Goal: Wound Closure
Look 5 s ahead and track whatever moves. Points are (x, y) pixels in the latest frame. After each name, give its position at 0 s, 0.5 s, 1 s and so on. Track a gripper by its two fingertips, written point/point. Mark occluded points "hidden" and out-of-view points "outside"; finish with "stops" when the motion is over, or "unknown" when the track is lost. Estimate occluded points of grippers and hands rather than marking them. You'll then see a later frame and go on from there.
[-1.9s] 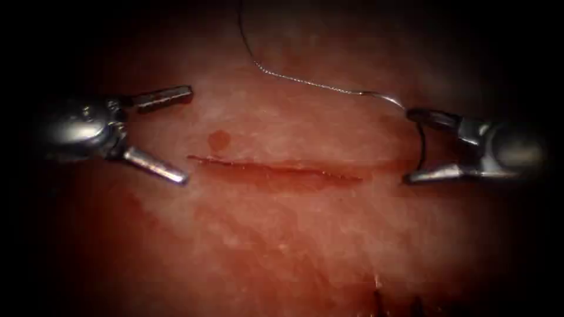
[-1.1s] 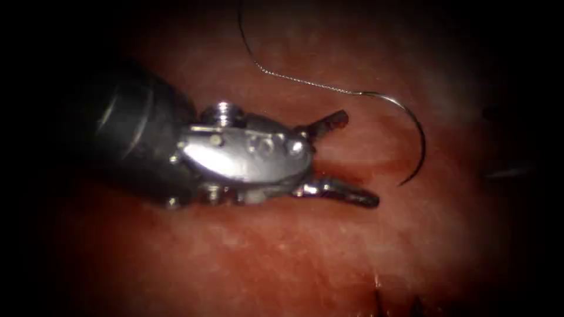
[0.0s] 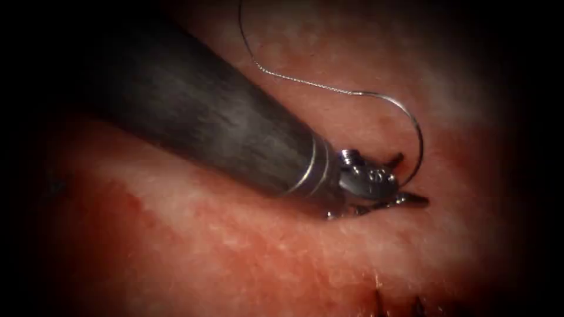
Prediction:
curved suture needle: (402, 130) (402, 119) (372, 129) (342, 139) (340, 141) (338, 143) (338, 144) (333, 143) (317, 145) (304, 158) (295, 164)
suture thread: (275, 63) (302, 42) (292, 37) (282, 33) (279, 32) (277, 32) (271, 39) (270, 48) (263, 57) (258, 75) (219, 99)
left gripper: (403, 156)/(428, 203) (408, 176)/(410, 180) (364, 184)/(366, 193) (321, 193)/(322, 205) (315, 177)/(317, 214) (310, 161)/(313, 223) (304, 140)/(319, 221) (288, 111)/(311, 191) (300, 124)/(312, 188) (308, 137)/(318, 191) (323, 177)/(321, 187)
right gripper: outside outside outside (370, 70)/(361, 126) (350, 75)/(344, 116) (330, 81)/(326, 107) (323, 84)/(322, 104) (319, 86)/(321, 107) (305, 92)/(309, 114) (291, 104)/(297, 129) (285, 114)/(291, 137)

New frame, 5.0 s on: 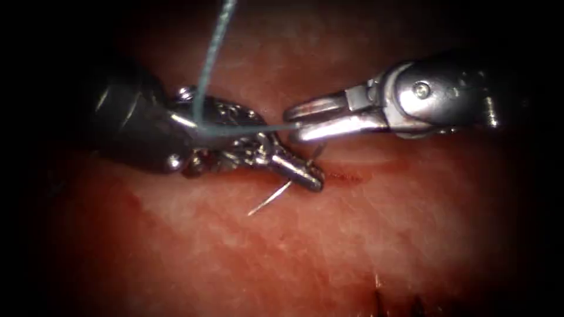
curved suture needle: (295, 164) (298, 154) (301, 155) (303, 156) (303, 153) (295, 145) (250, 123) (225, 117) (208, 115) (206, 118) (206, 121)
suture thread: (219, 99) (235, 105) (260, 120) (282, 136) (299, 151) (301, 159) (249, 141) (233, 150) (226, 163) (228, 170) (231, 174)
left gripper: (323, 177)/(321, 187) (324, 164)/(325, 173) (329, 157)/(331, 166) (312, 147)/(324, 168) (280, 132)/(309, 173) (249, 131)/(287, 185) (219, 185)/(238, 227) (225, 191)/(240, 227) (234, 191)/(247, 223) (231, 195)/(243, 227) (228, 199)/(240, 229)
right gripper: (285, 114)/(291, 137) (295, 74)/(298, 135) (305, 61)/(295, 137) (304, 70)/(289, 131) (296, 79)/(288, 118) (280, 84)/(278, 104) (233, 70)/(232, 88) (206, 71)/(206, 87) (186, 74)/(188, 89) (184, 78)/(186, 92) (183, 81)/(186, 95)

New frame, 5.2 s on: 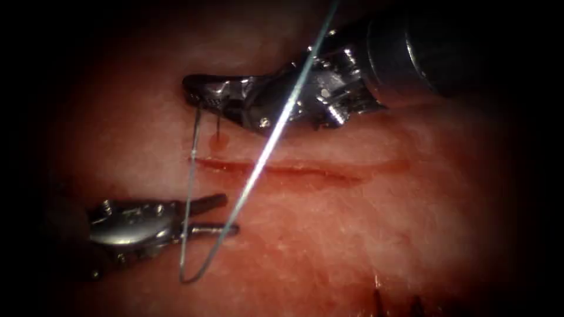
curved suture needle: (206, 122) (208, 113) (211, 132) (213, 151) (219, 144) (225, 129) (224, 129) (222, 130) (220, 144) (214, 158) (208, 172)
suture thread: (234, 174) (234, 168) (251, 184) (268, 200) (255, 172) (235, 130) (234, 121) (209, 76) (193, 44) (187, 51) (181, 57)
left gripper: (227, 200)/(239, 230) (227, 201)/(239, 232) (223, 202)/(234, 230) (219, 203)/(229, 229) (218, 197)/(229, 221) (220, 191)/(232, 213) (221, 200)/(233, 218) (221, 203)/(231, 222) (218, 204)/(226, 224) (216, 206)/(225, 225) (213, 208)/(224, 226)
right gripper: (183, 82)/(186, 96) (186, 73)/(189, 88) (190, 97)/(193, 111) (195, 121)/(197, 134) (203, 112)/(204, 127) (211, 96)/(209, 110) (211, 93)/(210, 107) (211, 84)/(208, 98) (207, 82)/(201, 94) (201, 105)/(195, 117) (194, 129)/(189, 140)

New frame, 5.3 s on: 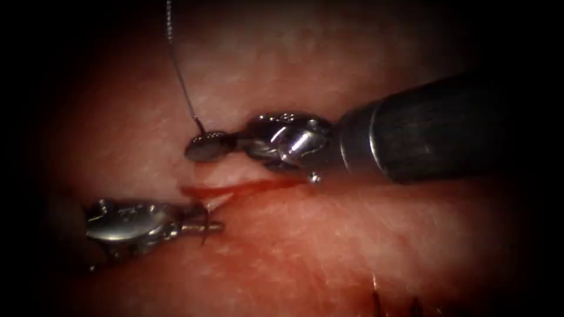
curved suture needle: (204, 180) (213, 166) (216, 155) (217, 152) (217, 150) (217, 160) (217, 185) (211, 207) (200, 131) (214, 148) (228, 166)
suture thread: (177, 62) (188, 54) (195, 47) (202, 44) (205, 44) (209, 51) (214, 64) (215, 89) (217, 98) stops
left gripper: (211, 210)/(224, 227) (204, 216)/(211, 239) (212, 212)/(214, 241) (209, 175)/(216, 226) (220, 173)/(228, 221) (223, 192)/(228, 222) (223, 227)/(224, 243) (214, 263)/(212, 280) (208, 186)/(208, 208) (226, 205)/(226, 225) (244, 224)/(245, 243)
right gripper: (189, 143)/(185, 154) (223, 116)/(210, 144) (258, 96)/(245, 129) (264, 95)/(253, 128) (266, 97)/(255, 128) (263, 98)/(251, 130) (257, 99)/(245, 132) (258, 102)/(245, 135) (261, 104)/(249, 140) (248, 120)/(237, 153) (236, 136)/(224, 166)

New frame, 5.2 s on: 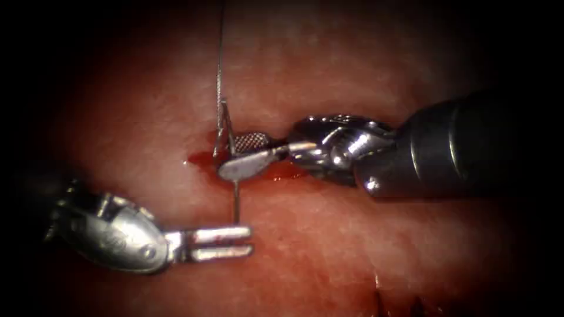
curved suture needle: (234, 173) (243, 170) (252, 167) (261, 164) (258, 161) (248, 167) (246, 159) (237, 144) (227, 140) (221, 144) (218, 148)
left gripper: (251, 232)/(252, 250) (237, 218)/(237, 233) (222, 203)/(223, 216) (208, 189)/(208, 199) (227, 183)/(227, 189) (226, 168)/(226, 173) (228, 166)/(227, 172) (221, 199)/(220, 206) (211, 225)/(211, 232) (208, 243)/(208, 250) (207, 257)/(207, 263)
right gripper: (231, 143)/(219, 172) (234, 133)/(224, 157) (236, 124)/(230, 142) (239, 114)/(236, 127) (237, 107)/(234, 120) (227, 111)/(223, 127) (223, 101)/(219, 118) (214, 91)/(211, 107) (204, 91)/(201, 107) (196, 96)/(193, 112) (192, 103)/(190, 118)

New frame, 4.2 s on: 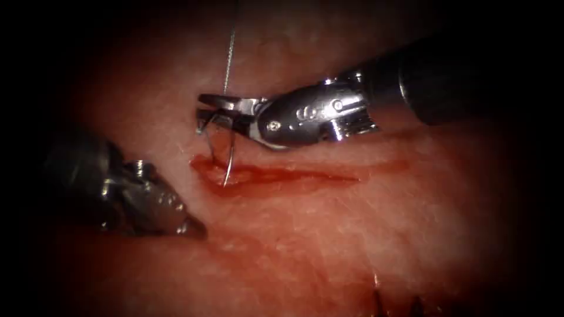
curved suture needle: (223, 145) (219, 143) (216, 151) (214, 158) (219, 155) (217, 153) (214, 155) (216, 157) (216, 161) (209, 171) (198, 186)
left gripper: (206, 231)/(205, 237) (210, 252)/(210, 258) (206, 260)/(205, 266) (207, 259)/(206, 265) (210, 248)/(210, 254) (213, 242)/(212, 248) (212, 241)/(212, 246) (214, 241)/(213, 247) (211, 242)/(210, 247) (208, 242)/(207, 247) (206, 242)/(205, 247)
right gripper: (198, 98)/(196, 114) (194, 95)/(191, 111) (191, 108)/(190, 123) (192, 116)/(190, 131) (199, 110)/(196, 127) (197, 107)/(194, 123) (196, 105)/(192, 120) (201, 102)/(197, 115) (202, 99)/(197, 111) (192, 115)/(188, 127) (179, 144)/(174, 156)

